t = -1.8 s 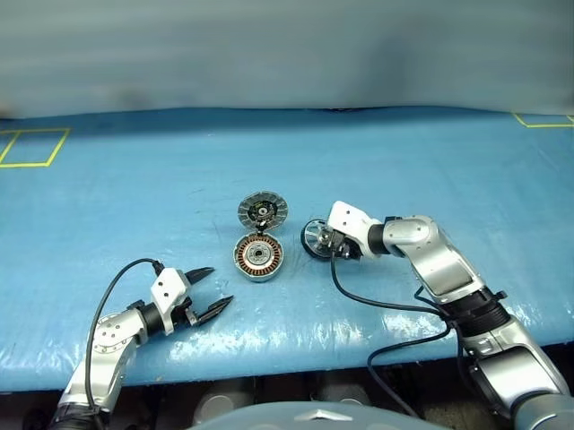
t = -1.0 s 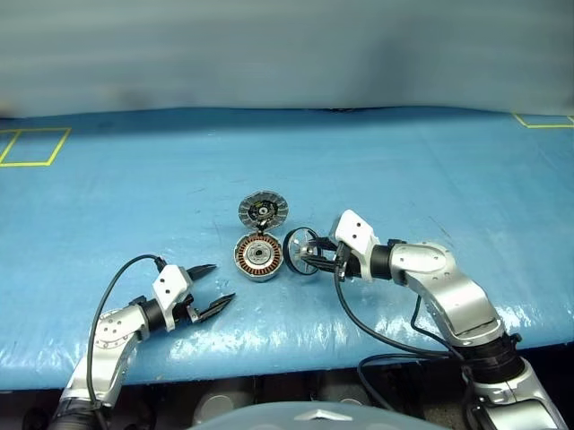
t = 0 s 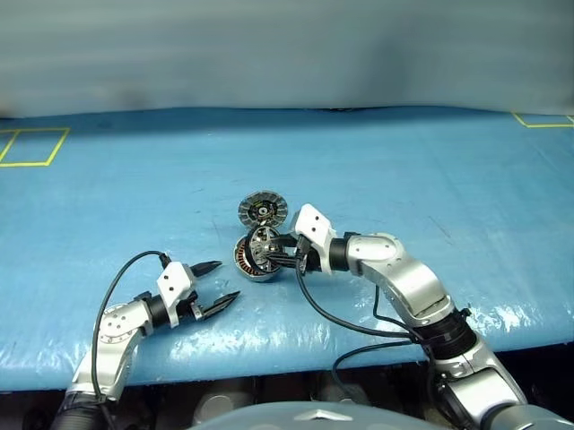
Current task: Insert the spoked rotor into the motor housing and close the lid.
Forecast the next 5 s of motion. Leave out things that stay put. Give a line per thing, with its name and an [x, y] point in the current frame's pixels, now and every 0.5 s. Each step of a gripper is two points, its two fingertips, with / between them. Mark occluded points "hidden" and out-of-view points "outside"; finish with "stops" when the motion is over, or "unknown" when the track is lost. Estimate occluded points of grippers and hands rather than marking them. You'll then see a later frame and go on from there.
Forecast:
spoked rotor: [264, 249] [261, 251] [259, 252] [257, 254] [257, 254] [257, 254] [257, 254] [255, 254] [252, 254] [250, 254] hidden
round metal motor lid: [263, 211] [263, 211] [263, 211] [263, 211] [263, 211] [263, 211] [263, 211] [262, 211] [258, 211] [257, 212] [252, 245]
right gripper: [265, 256]/[271, 239] [264, 254]/[269, 240] [263, 252]/[267, 240] [264, 250]/[266, 245] [263, 250]/[265, 245] [263, 251]/[265, 246] [268, 255]/[270, 251] [267, 253]/[268, 250] [289, 220]/[291, 216] [270, 194]/[272, 190] [253, 243]/[254, 239]

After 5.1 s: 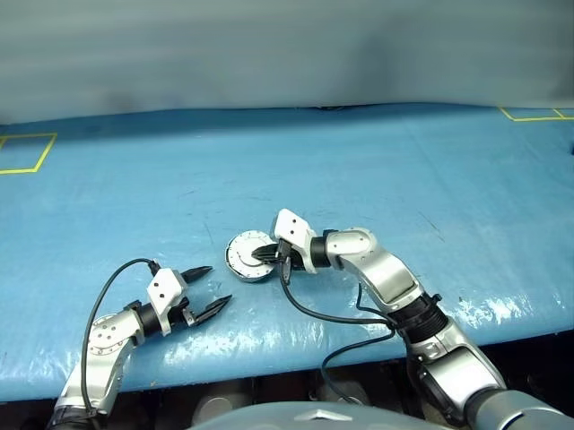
left gripper: [213, 267]/[232, 295] [216, 267]/[235, 295] [217, 265]/[236, 294] [216, 267]/[235, 295] [216, 268]/[235, 296] [215, 268]/[234, 295] [220, 260]/[234, 279] [230, 250]/[235, 256] [236, 251]/[238, 255] [238, 255]/[240, 259] [238, 257]/[240, 260]
right gripper: [251, 255]/[253, 252] [250, 249]/[252, 245] [244, 260]/[260, 231] [242, 263]/[259, 235] [239, 263]/[256, 236] [239, 263]/[256, 236] [239, 263]/[256, 236] [239, 263]/[256, 236] [242, 261]/[259, 236] [249, 254]/[272, 231] [264, 252]/[273, 254]

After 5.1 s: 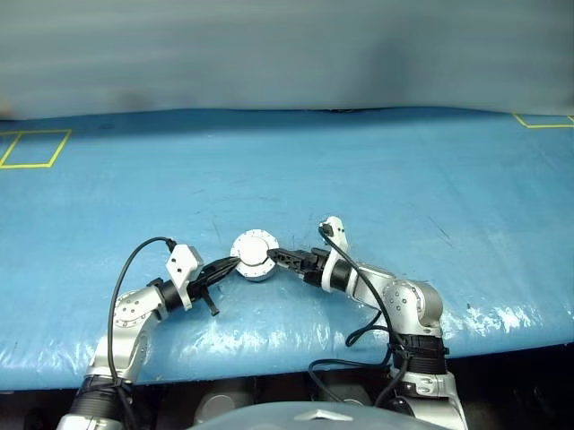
round motor housing: [255, 257] [253, 254] [254, 241] [257, 215] [244, 205] [231, 217] [231, 216] [228, 210] [176, 200] [168, 205] [168, 205]
round metal motor lid: [255, 253] [252, 250] [254, 237] [256, 212] [243, 202] [231, 216] [231, 215] [228, 208] [175, 194] [167, 201] [167, 201]
left gripper: [239, 257]/[240, 260] [235, 255]/[237, 258] [227, 235]/[228, 242] [219, 206]/[219, 218] [235, 209]/[232, 220] [236, 198]/[233, 217] [234, 197]/[231, 216] [229, 191]/[227, 210] [171, 181]/[175, 198] [140, 187]/[148, 206] [190, 191]/[219, 209]
right gripper: [267, 252]/[273, 260] [267, 249]/[273, 259] [270, 235]/[275, 245] [275, 210]/[280, 222] [265, 200]/[270, 213] [254, 208]/[262, 221] [257, 200]/[265, 214] [262, 191]/[270, 205] [275, 198]/[282, 211] [279, 202]/[285, 214] [295, 212]/[320, 203]

